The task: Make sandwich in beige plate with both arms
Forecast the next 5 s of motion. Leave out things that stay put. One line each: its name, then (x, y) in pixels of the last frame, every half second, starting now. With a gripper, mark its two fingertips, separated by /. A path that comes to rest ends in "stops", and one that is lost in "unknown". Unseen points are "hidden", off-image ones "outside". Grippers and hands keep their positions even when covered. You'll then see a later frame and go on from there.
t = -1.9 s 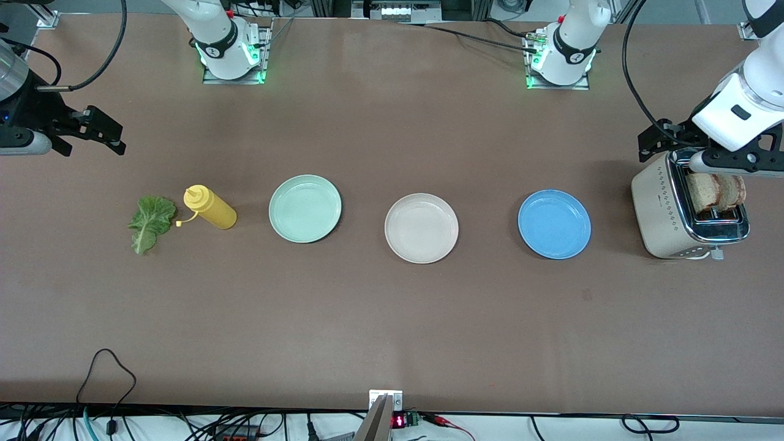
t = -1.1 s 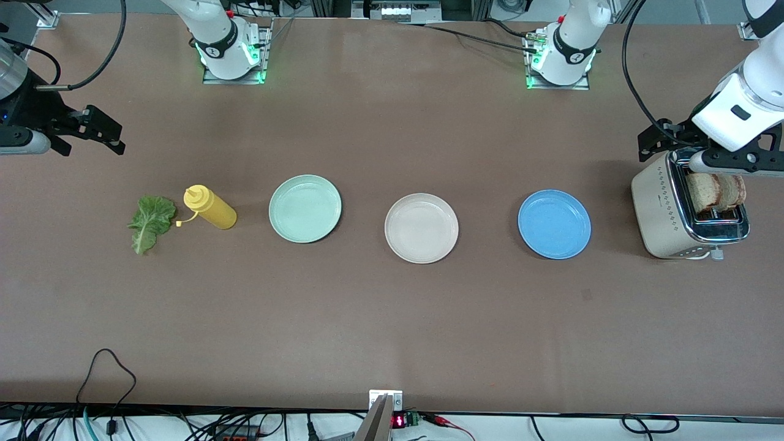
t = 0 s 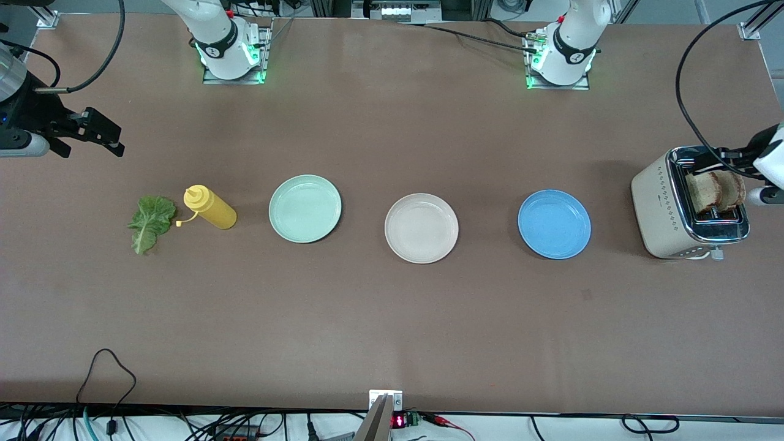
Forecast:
bread slice: (701, 194) (701, 194) (701, 194) (701, 194) (701, 194) (703, 192) (698, 186) (680, 177) (661, 169) (563, 173) (475, 185)
robot's left gripper: (696, 171)/(744, 171) (713, 181)/(759, 184) (705, 187)/(747, 191) (695, 184)/(728, 187) (697, 186)/(715, 188) (704, 189)/(708, 189) (730, 167)/(735, 167) (745, 147)/(749, 148) (685, 156)/(688, 157) (575, 164)/(578, 165) (488, 178)/(490, 179)

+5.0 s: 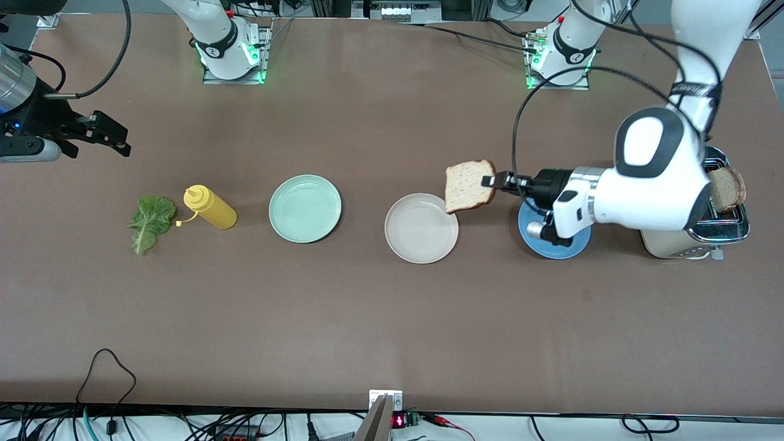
bread slice: (469, 186) (434, 204) (429, 211) (424, 218) (419, 225) (422, 227) stops
robot's left gripper: (485, 180)/(487, 180) (448, 201)/(450, 201) (440, 208)/(441, 209) (435, 215)/(435, 216) (434, 219)/(434, 221) (440, 215)/(445, 227) (451, 213)/(462, 227) (467, 209)/(485, 225) (489, 203)/(516, 216) (531, 189)/(566, 202) (578, 174)/(619, 188)
robot's right gripper: (78, 154)/(126, 153) (87, 163)/(131, 148) (90, 181)/(120, 153) (106, 194)/(126, 159) (142, 212)/(154, 176) (174, 216)/(184, 183) (193, 221)/(202, 190) (204, 225)/(212, 194) (219, 226)/(226, 196) (227, 223)/(231, 203) (235, 232)/(238, 215)

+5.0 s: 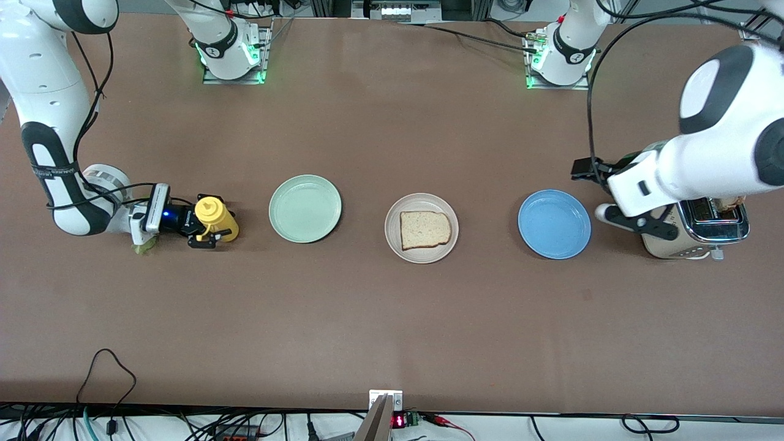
yellow mustard bottle: (217, 218) (227, 231) (251, 243) (286, 247) (317, 239) (346, 226) (362, 220) (369, 220) (371, 221) (344, 223) (317, 225)
robot's left gripper: (575, 175)/(616, 188) (627, 160)/(675, 168) (655, 161)/(704, 165) (655, 153)/(704, 158) stops
robot's right gripper: (234, 231)/(237, 214) (239, 249)/(242, 231) (253, 261)/(256, 242) (275, 264)/(278, 245) (308, 253)/(313, 235) (335, 240)/(340, 223) (347, 235)/(350, 220) (360, 233)/(361, 219) (360, 236)/(362, 222) (351, 235)/(354, 219) (314, 236)/(320, 217)

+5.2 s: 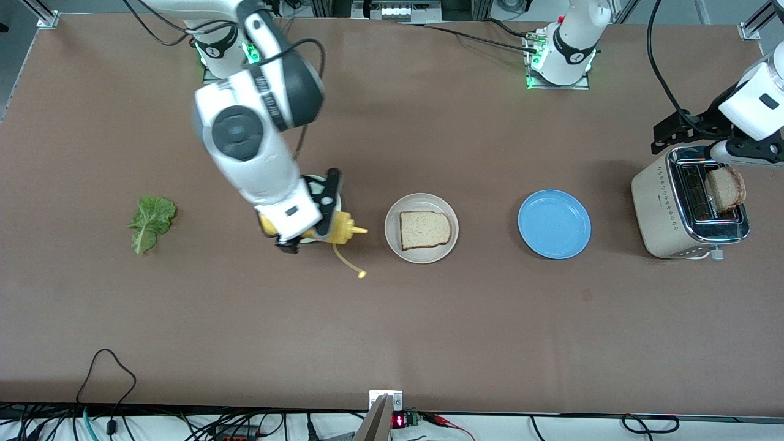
yellow mustard bottle: (307, 225) (272, 223) (236, 221) (211, 218) (215, 214) (222, 212) stops
robot's right gripper: (300, 239)/(305, 219) (253, 244)/(257, 222) (232, 243)/(234, 221) (226, 231)/(228, 211) (235, 226)/(236, 210) (240, 222)/(241, 207) (241, 220)/(242, 205) (239, 224)/(241, 200) (221, 229)/(225, 197) (193, 224)/(196, 191) (152, 218)/(155, 183)

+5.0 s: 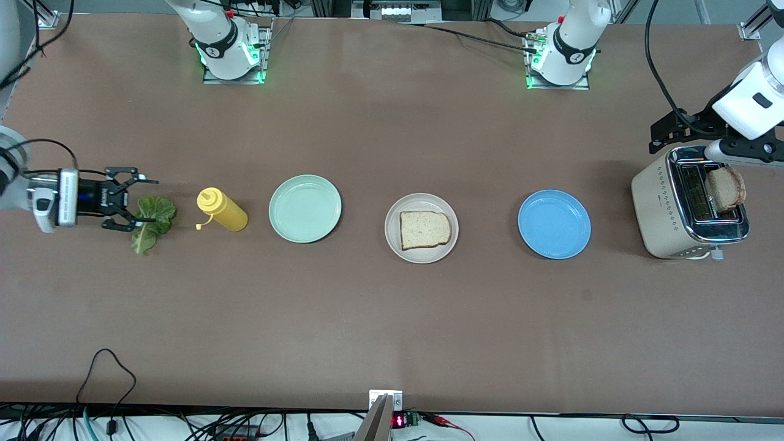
green lettuce leaf: (151, 223) (151, 223) (151, 223) (151, 223) (151, 223) (151, 223) (152, 222) (153, 221) (138, 218) (123, 205) (145, 191)
robot's right gripper: (155, 219)/(158, 184) (111, 211)/(124, 177) (85, 211)/(115, 187) (90, 215)/(126, 208) (121, 226)/(155, 224) (128, 233)/(161, 231) (132, 235)/(151, 233) (139, 234)/(141, 234) (130, 236)/(131, 236) (111, 219)/(113, 218) (128, 205)/(129, 204)

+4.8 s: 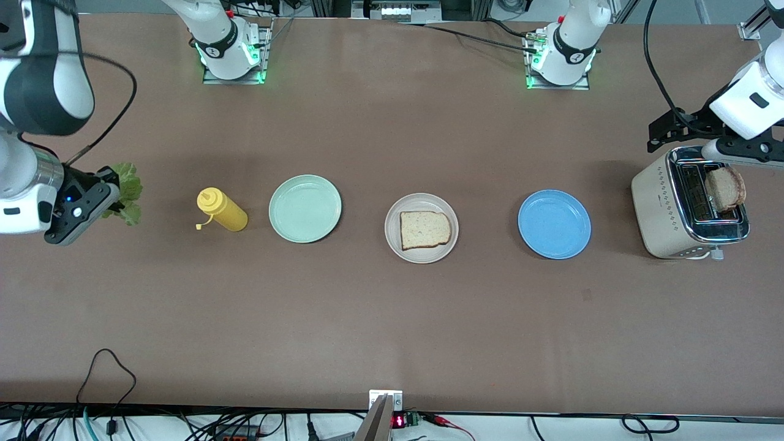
green lettuce leaf: (121, 194) (186, 187) (290, 184) (363, 205) (382, 216) (399, 226) (416, 236) (419, 239) stops
robot's right gripper: (117, 208)/(119, 207) (182, 196)/(183, 195) (285, 180)/(286, 179) (362, 200)/(363, 198) (398, 219)/(398, 218) (410, 233)/(411, 232) (422, 238)/(423, 236) (418, 246)/(427, 223) (395, 229)/(412, 197) (352, 208)/(379, 177) (270, 245)/(303, 222)

